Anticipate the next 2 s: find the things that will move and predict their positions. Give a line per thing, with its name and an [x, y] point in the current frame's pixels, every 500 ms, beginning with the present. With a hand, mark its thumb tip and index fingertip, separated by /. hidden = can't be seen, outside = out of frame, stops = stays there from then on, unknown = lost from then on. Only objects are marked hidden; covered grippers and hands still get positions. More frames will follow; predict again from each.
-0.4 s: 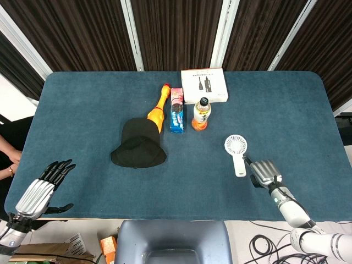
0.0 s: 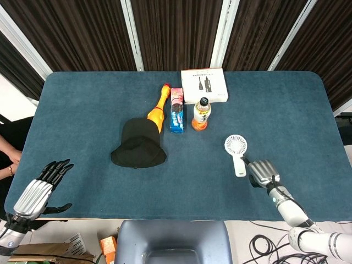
right robot hand: [250, 175]/[241, 158] [250, 175]/[241, 158] [250, 176]/[241, 157] [252, 174]/[244, 156] [266, 171]/[260, 147]

